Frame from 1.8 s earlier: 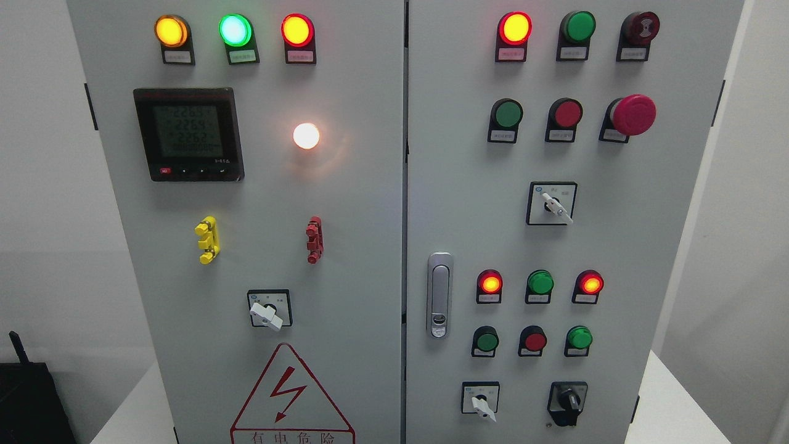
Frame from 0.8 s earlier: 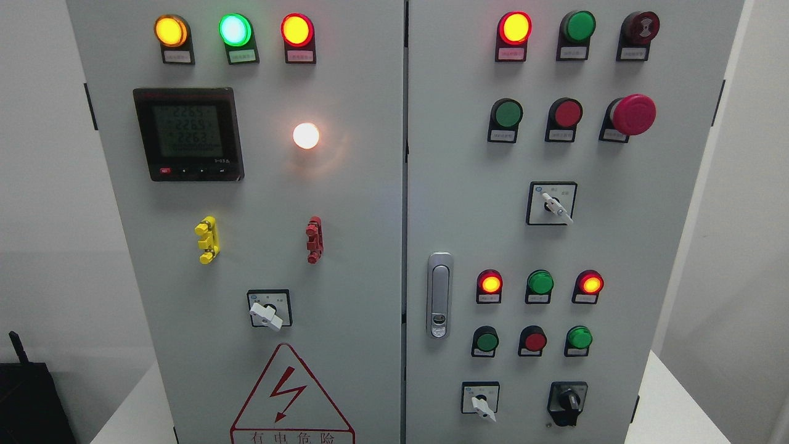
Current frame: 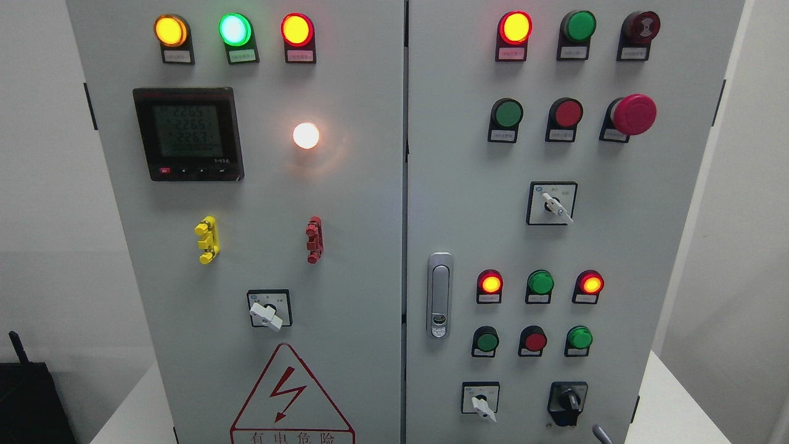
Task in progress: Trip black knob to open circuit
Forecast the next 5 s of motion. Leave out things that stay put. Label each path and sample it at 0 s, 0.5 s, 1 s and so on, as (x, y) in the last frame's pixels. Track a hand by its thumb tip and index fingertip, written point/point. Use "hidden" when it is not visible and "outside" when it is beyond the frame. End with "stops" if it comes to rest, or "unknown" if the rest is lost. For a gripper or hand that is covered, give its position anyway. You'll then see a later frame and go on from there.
robot hand: (592, 443)/(597, 429) (579, 443)/(584, 423) (573, 443)/(578, 421) (570, 443)/(575, 420) (567, 443)/(572, 419) (564, 443)/(569, 419) stops

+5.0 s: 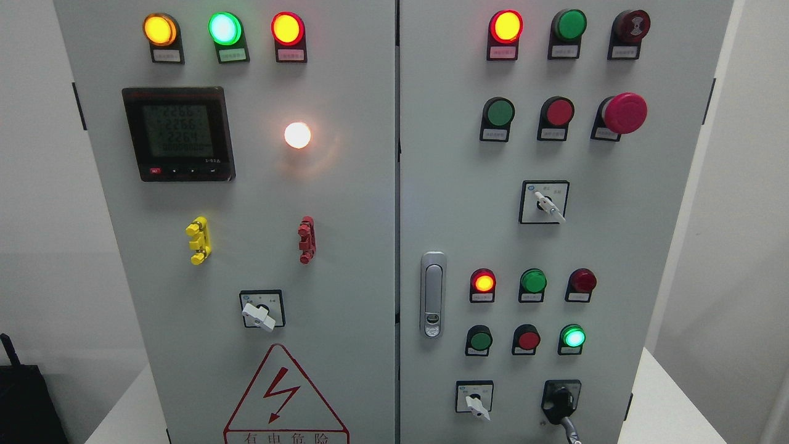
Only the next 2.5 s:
robot hand: (560, 443)/(565, 418) (568, 443)/(572, 414) (578, 443)/(581, 413) (581, 443)/(584, 424) outside outside

